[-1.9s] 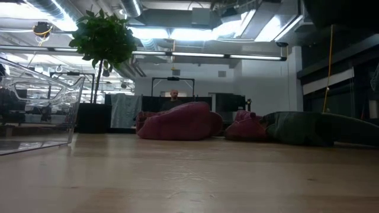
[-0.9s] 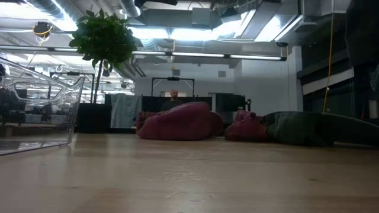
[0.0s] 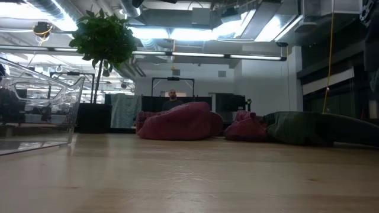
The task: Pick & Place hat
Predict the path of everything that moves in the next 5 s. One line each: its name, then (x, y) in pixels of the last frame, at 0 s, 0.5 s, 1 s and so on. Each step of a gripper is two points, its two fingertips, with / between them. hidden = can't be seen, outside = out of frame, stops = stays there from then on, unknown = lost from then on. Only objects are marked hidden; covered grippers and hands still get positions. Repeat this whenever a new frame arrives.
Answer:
grey-green baseball cap: (374, 52) (376, 63) (377, 73) (376, 73) (374, 67) (375, 69) (375, 70) (375, 72) (370, 74) stops
robot's left gripper: (177, 5)/outside (177, 4)/outside (177, 4)/outside (177, 4)/outside (177, 4)/outside (177, 4)/outside (177, 5)/outside (177, 5)/outside (177, 5)/outside (174, 8)/outside (172, 12)/(173, 5)

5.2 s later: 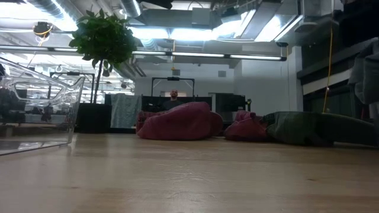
dark green baseball cap: (317, 128) (317, 128) (317, 128) (317, 128) (317, 128) (317, 128) (317, 128) (317, 128) (317, 129) (315, 121) (288, 88)
robot's left gripper: (172, 11)/(173, 6) (172, 11)/(173, 6) (172, 11)/(173, 6) (169, 7)/(169, 1) (157, 15)/(156, 7) (157, 28)/(155, 18) (153, 28)/(152, 17) (155, 26)/(155, 14) (154, 26)/(155, 14) (154, 26)/(155, 14) (156, 23)/(156, 12)
robot's right gripper: outside (362, 3)/(362, 23) (287, 9)/(288, 25) (264, 37)/(269, 43) (237, 52)/(242, 56) (236, 61)/(243, 66) (251, 78)/(262, 80) (268, 116)/(283, 111) (281, 126)/(288, 121) (283, 117)/(283, 117) (263, 54)/(263, 54)

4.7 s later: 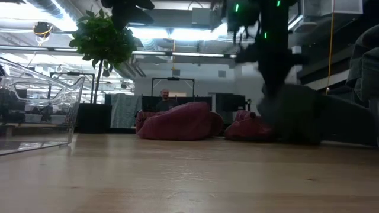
dark green baseball cap: (313, 116) (271, 69) (237, 34) (233, 27) (231, 22) (232, 21) (207, 25) (152, 34) (144, 37) (140, 49) (158, 39)
robot's left gripper: (154, 26)/(155, 14) (164, 9)/(162, 1) outside outside (195, 6)/(201, 8) (202, 1)/outside outside outside (144, 4)/(144, 1) outside (176, 5)/(177, 3)
robot's right gripper: (272, 95)/(272, 95) (251, 26)/(251, 26) outside outside outside outside outside outside outside outside outside

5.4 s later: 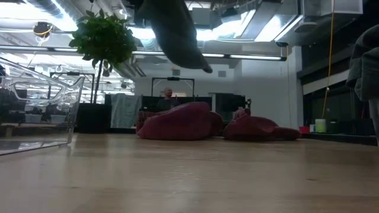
dark green baseball cap: (172, 31) (172, 28) (171, 24) (170, 22) (180, 18) (219, 14) (281, 6) (334, 3) (356, 7) (364, 17) (366, 23)
robot's left gripper: outside outside outside outside outside outside outside outside (179, 0)/outside (179, 1)/outside (178, 10)/outside
robot's right gripper: outside outside/(199, 3) outside/(180, 1) outside outside outside outside outside outside outside outside

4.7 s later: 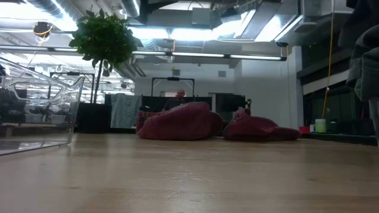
dark green baseball cap: (364, 22) (367, 24) (362, 26) (357, 27) (359, 32) (359, 23) (367, 19) (371, 33) (370, 43) (370, 51) (371, 59)
grey-green baseball cap: (367, 66) (367, 66) (367, 66) (367, 66) (367, 66) (368, 67) (368, 67) (368, 69) (368, 73) (368, 75) (368, 77)
robot's left gripper: (179, 4)/outside (177, 14)/outside (175, 18)/outside (175, 17)/outside (178, 10)/outside (180, 0)/outside stops

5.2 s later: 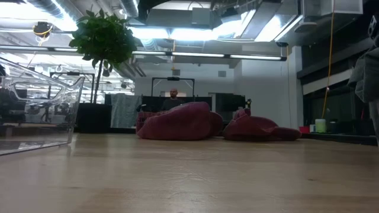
dark green baseball cap: (372, 63) (372, 63) (372, 63) (372, 63) (370, 65) (371, 53) stops
robot's right gripper: outside outside outside outside outside outside outside outside outside (303, 19)/(302, 20) (291, 63)/(291, 63)

